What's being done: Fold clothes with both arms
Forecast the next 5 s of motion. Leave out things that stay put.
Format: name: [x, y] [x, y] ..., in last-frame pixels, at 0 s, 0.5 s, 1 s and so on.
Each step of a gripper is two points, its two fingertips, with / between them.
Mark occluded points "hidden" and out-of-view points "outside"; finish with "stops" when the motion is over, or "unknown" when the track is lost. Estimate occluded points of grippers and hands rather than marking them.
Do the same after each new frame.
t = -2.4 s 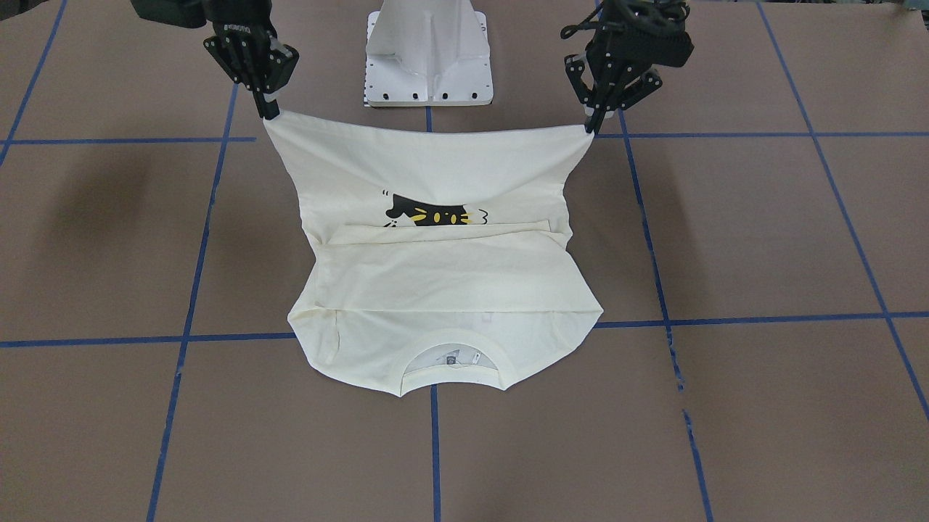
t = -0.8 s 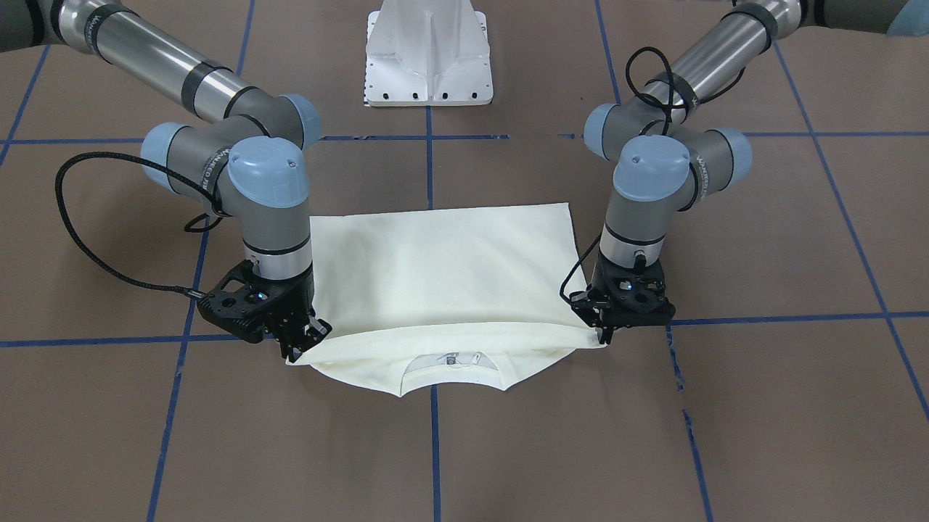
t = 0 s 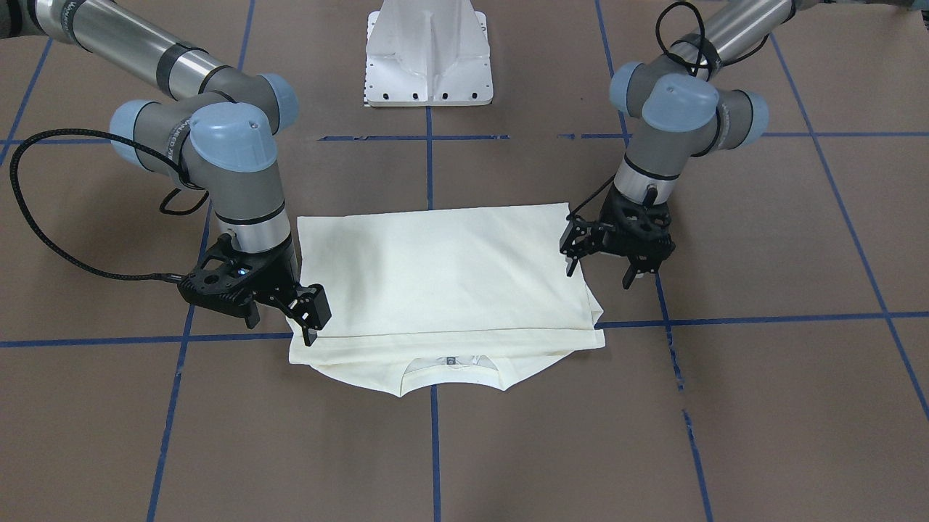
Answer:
cream T-shirt: [444, 293] [444, 293] [444, 293] [454, 300] [466, 309] [477, 318] [492, 347] [502, 370] stops
robot's left gripper: [619, 288]/[572, 278] [594, 232]/[560, 225] [566, 214]/[548, 211] [568, 213]/[552, 210] [566, 214]/[565, 214] [623, 277]/[622, 277] [652, 412]/[650, 411] [659, 460]/[652, 459] [681, 441]/[624, 431] [685, 435]/[624, 423] [685, 434]/[624, 423]
robot's right gripper: [310, 342]/[257, 326] [309, 339]/[256, 324] [309, 338]/[256, 323] [309, 338]/[256, 323] [308, 338]/[255, 323] [309, 338]/[256, 323] [312, 337]/[259, 322] [320, 334]/[268, 319] [369, 333]/[324, 316] [397, 344]/[362, 329] [405, 342]/[373, 328]

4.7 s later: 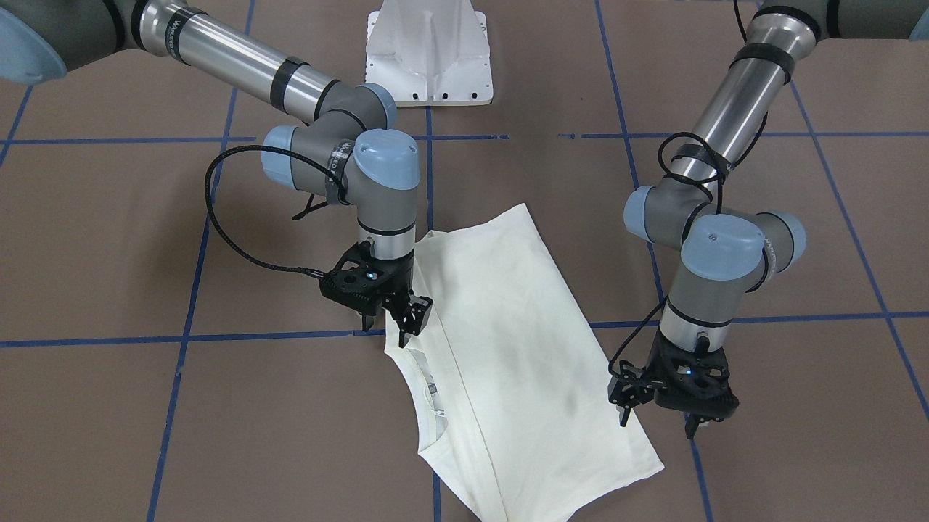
cream T-shirt: [504, 370] [504, 370] [503, 370] [501, 369] [496, 367] [472, 353] [447, 340] [438, 335] stops
robot's left gripper: [685, 435]/[624, 423] [685, 434]/[624, 423] [685, 434]/[624, 422] [684, 434]/[623, 422] [684, 430]/[624, 417] [683, 428]/[623, 415] [680, 427]/[619, 413] [680, 425]/[619, 411] [680, 422]/[620, 408] stops
robot's right gripper: [402, 344]/[368, 329] [405, 341]/[374, 327] [402, 339]/[377, 328] [391, 334]/[390, 333] [379, 308]/[377, 308] [346, 273]/[345, 272] [346, 254]/[332, 250] [386, 197]/[341, 199] [384, 188]/[356, 194] [378, 194]/[363, 198] [373, 196]/[372, 196]

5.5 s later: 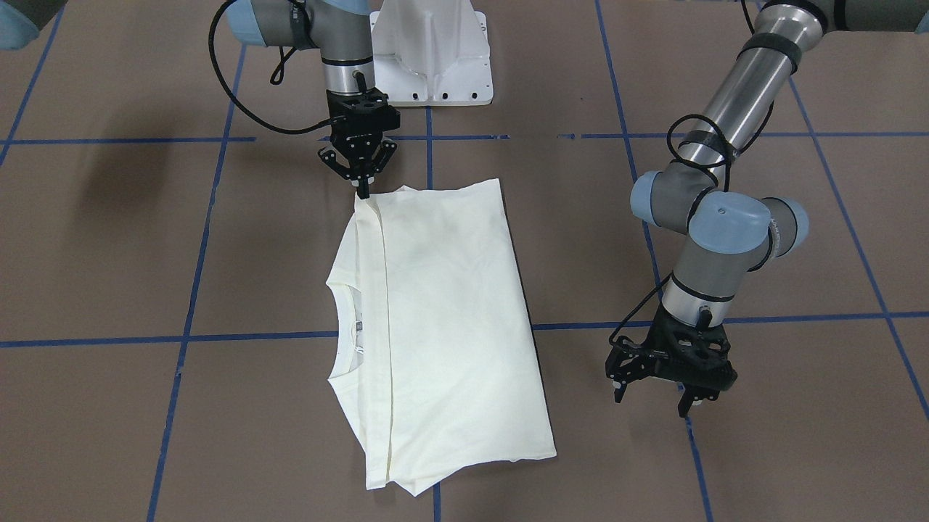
robot's left gripper: [678, 414]/[619, 400] [675, 412]/[617, 398] [671, 410]/[613, 395] [618, 367]/[565, 354] [538, 258]/[495, 248] [510, 200]/[479, 197] [500, 196]/[480, 196] [497, 196]/[477, 195] [491, 189]/[471, 188] [487, 187]/[469, 186] [478, 189]/[478, 189]
robot's right gripper: [364, 198]/[363, 199] [332, 199]/[331, 199] [346, 191]/[327, 191] [383, 173]/[338, 178] [368, 189]/[328, 191] [358, 201]/[319, 200] [356, 203]/[317, 202] stops

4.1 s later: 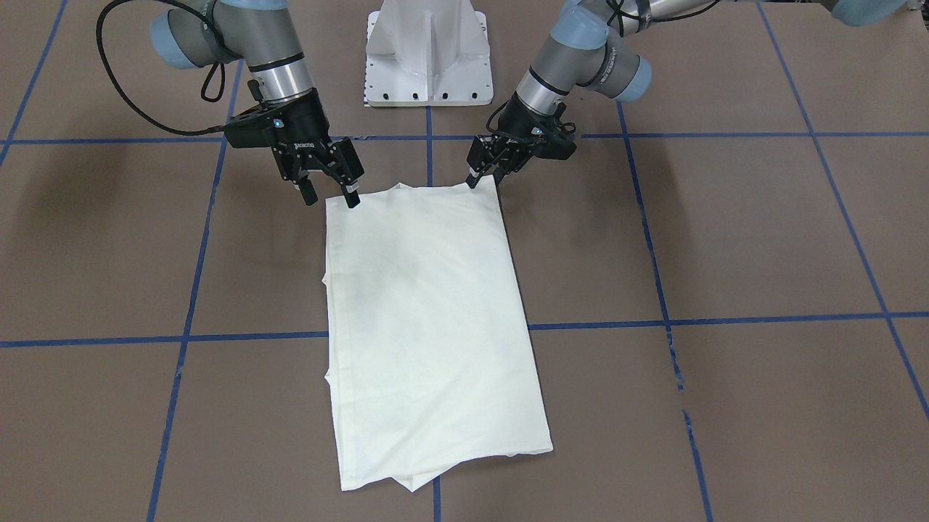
cream T-shirt: [428, 331] [428, 331] [428, 331] [428, 331] [428, 331] [428, 331] [428, 331] [428, 332] [427, 320] [425, 296] [413, 217]
robot's left gripper: [490, 187]/[469, 187] [486, 188]/[471, 188] [478, 188]/[478, 188] [477, 188]/[477, 188] [477, 187]/[476, 187] [477, 187]/[476, 186] [476, 186]/[475, 186] [476, 185]/[475, 185] [476, 185]/[475, 185] [475, 164]/[474, 164] [488, 81]/[486, 81]
robot's right gripper: [354, 208]/[315, 205] [353, 208]/[314, 206] [355, 213]/[318, 209] [368, 221]/[337, 211] [373, 214]/[342, 201] [373, 217]/[342, 203] [378, 217]/[348, 204] [389, 224]/[360, 211] [378, 223]/[371, 220] [368, 202]/[367, 201] [360, 100]/[358, 99]

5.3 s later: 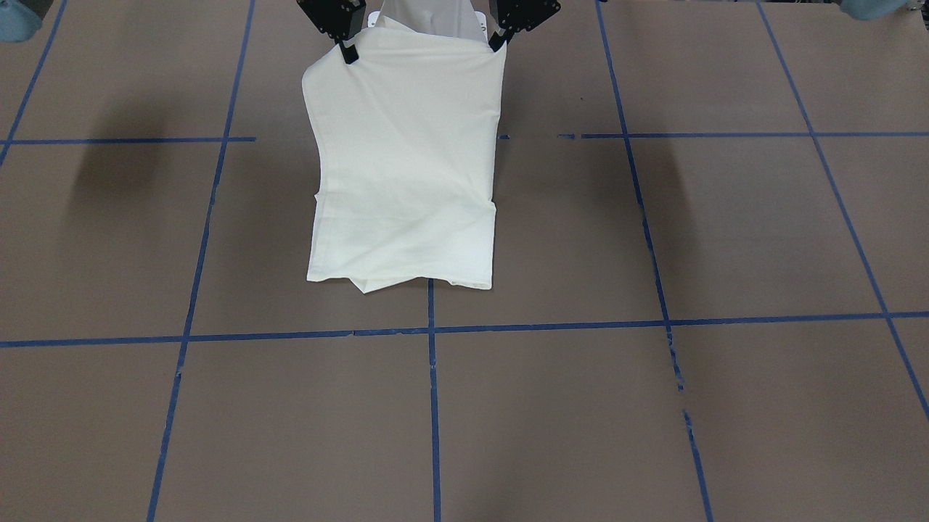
cream T-shirt: [404, 157] [402, 172] [402, 192] [402, 212] [402, 216] stops
robot's left gripper: [495, 52]/[494, 52] [480, 82]/[478, 82] [473, 123]/[471, 123] [476, 171]/[474, 171] [476, 205]/[475, 206] [474, 220]/[472, 220] [469, 228]/[468, 229] [472, 228]/[464, 228] [505, 210]/[455, 203] [514, 209]/[463, 200] [515, 208]/[464, 199]
robot's right gripper: [352, 64]/[351, 63] [354, 97]/[352, 97] [359, 150]/[358, 149] [351, 189]/[349, 188] [345, 202]/[344, 201] [348, 220]/[347, 219] [351, 231]/[349, 230] [360, 244]/[341, 236] [383, 224]/[336, 213] [399, 196]/[351, 192] [390, 215]/[341, 211]

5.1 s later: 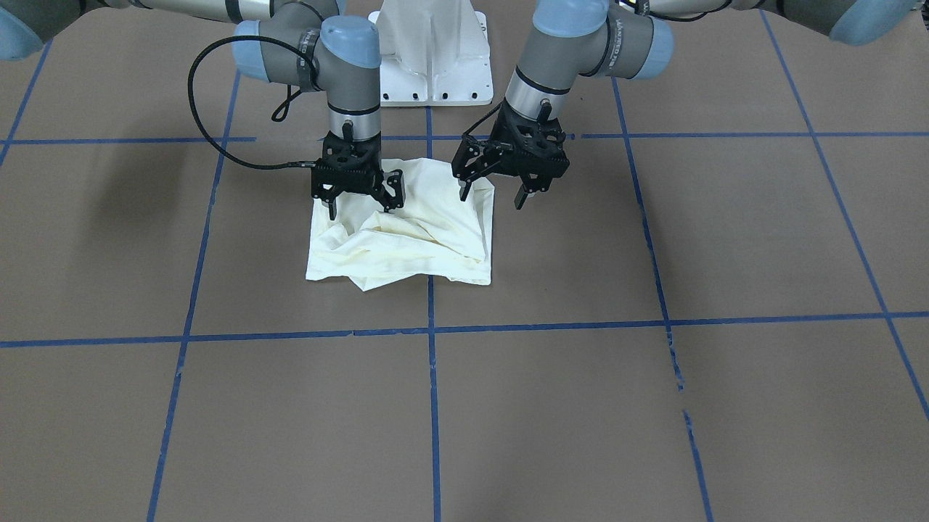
robot's left gripper: [515, 207]/[464, 199] [514, 206]/[464, 198] [513, 204]/[463, 196] [514, 204]/[463, 196] [514, 204]/[464, 196] [514, 204]/[464, 196] [528, 199]/[479, 190] [535, 195]/[485, 185] [535, 194]/[486, 184] [528, 192]/[479, 183] [491, 200]/[449, 190]
robot's right gripper: [384, 225]/[335, 220] [352, 276]/[301, 265] [345, 300]/[292, 286] [389, 255]/[338, 247] [391, 255]/[350, 245] [383, 257]/[362, 251] [375, 256]/[372, 255] [369, 261]/[369, 261] [349, 282]/[348, 282] [355, 296]/[327, 287] [366, 284]/[312, 271]

